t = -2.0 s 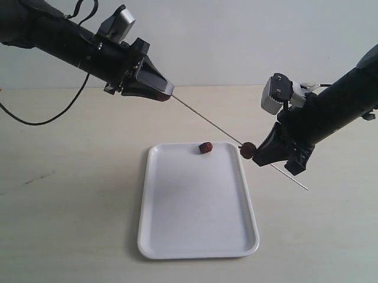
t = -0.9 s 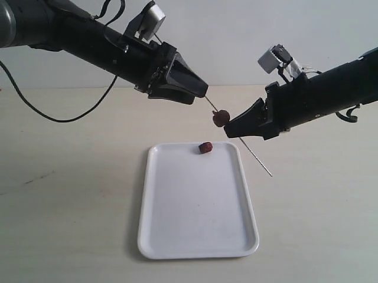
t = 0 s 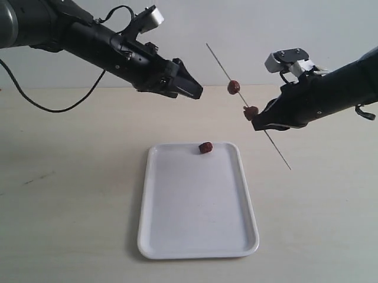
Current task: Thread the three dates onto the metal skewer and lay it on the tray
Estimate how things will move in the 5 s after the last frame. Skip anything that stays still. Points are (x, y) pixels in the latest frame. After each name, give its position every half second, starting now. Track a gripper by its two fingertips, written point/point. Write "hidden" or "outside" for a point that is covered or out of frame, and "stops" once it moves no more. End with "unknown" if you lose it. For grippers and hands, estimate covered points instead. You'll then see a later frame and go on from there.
thin metal skewer: (249, 107) (266, 113) (272, 116) (272, 116) (272, 116) (272, 116) (272, 116) (272, 116) (267, 129) (260, 152) (256, 161)
dark red date: (251, 113) (267, 118) (273, 120) (273, 120) (273, 120) (273, 120) (273, 120) (273, 120) (268, 132) (260, 155) (256, 164)
dark red date: (233, 87) (250, 94) (257, 97) (257, 97) (257, 97) (257, 97) (257, 97) (256, 98) (249, 110) (238, 134) (233, 143)
dark red date: (206, 147) (206, 147) (206, 147) (206, 147) (206, 147) (205, 148) (204, 149) (203, 149) hidden (188, 105) (191, 96)
robot's left gripper: (181, 93)/(203, 94) (194, 114)/(222, 128) (199, 141)/(232, 143) (192, 146)/(222, 145) (198, 151)/(228, 145) (198, 153)/(225, 146) (195, 153)/(214, 150) (198, 153)/(211, 151) (183, 134)/(196, 131) (186, 108)/(197, 102) (187, 101)/(197, 94)
robot's right gripper: (252, 126)/(252, 125) (276, 132)/(277, 132) (277, 132)/(277, 132) (277, 132)/(277, 132) (277, 132)/(277, 132) (276, 132)/(277, 132) (276, 133)/(277, 132) (276, 133)/(277, 132) (269, 150)/(270, 149) (265, 164)/(266, 164) (259, 177)/(260, 176)

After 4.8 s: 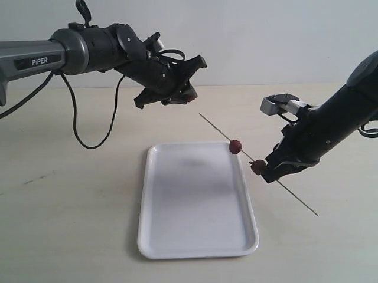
thin metal skewer: (259, 165) (252, 157) (248, 152) (243, 145) (237, 134) (233, 125) (232, 119) (234, 119) (245, 122) (242, 148) (222, 164)
dark red date: (258, 167) (253, 160) (250, 155) (245, 149) (239, 139) (235, 128) (233, 122) (235, 122) (246, 125) hidden hidden
dark red date: (235, 147) (231, 138) (229, 134) (225, 128) (220, 120) (217, 110) (220, 110) (224, 111) (236, 115) (231, 135) (216, 147)
dark red date: (190, 96) (191, 96) (193, 96) (196, 96) (197, 97) hidden hidden hidden (229, 108) (225, 127) (213, 139)
robot's left gripper: (187, 101)/(197, 94) (187, 100)/(197, 94) (191, 100)/(202, 93) (192, 100)/(203, 93) (194, 101)/(204, 95) (204, 103)/(215, 98) (211, 106)/(222, 100) (205, 108)/(229, 98) (170, 93)/(186, 91) (129, 92)/(130, 92) (61, 86)/(62, 86)
robot's right gripper: (263, 179)/(264, 179) (254, 171)/(255, 171) (254, 169)/(255, 169) (248, 160)/(248, 160) (242, 149)/(243, 149) (238, 137)/(239, 137) (236, 128)/(236, 128) (235, 129)/(236, 129) (246, 135)/(247, 135) (241, 155)/(242, 155) (215, 172)/(216, 172)

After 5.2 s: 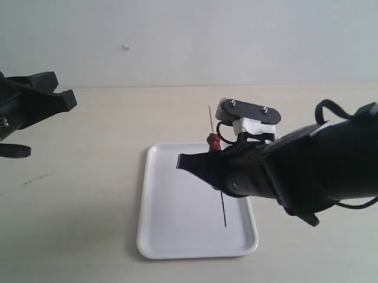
thin metal skewer: (217, 166) (200, 182) (184, 192) (181, 193) stops
dark red date: (215, 147) (199, 165) (190, 173) (183, 174) stops
dark red date: (213, 140) (198, 155) (190, 164) (182, 163) stops
robot's left gripper: (55, 78)/(56, 78) (54, 74)/(54, 74) (54, 74)/(54, 74) (0, 88)/(1, 88) (8, 132)/(8, 132) (8, 132)/(9, 132) (8, 132)/(9, 132) (8, 132)/(9, 132) (9, 132)/(9, 132) (9, 132)/(9, 132) outside
robot's right gripper: (210, 174)/(211, 174) (194, 189)/(195, 190) (183, 194)/(200, 198) (191, 145)/(193, 144) (314, 90)/(314, 90) outside outside outside outside stops

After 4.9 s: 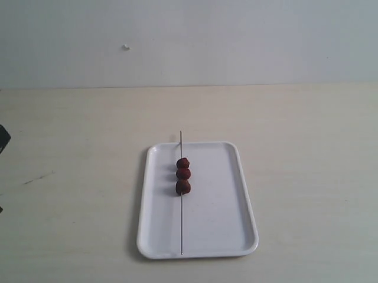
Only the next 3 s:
robot's left gripper: (3, 129)/(3, 129) outside outside outside stops

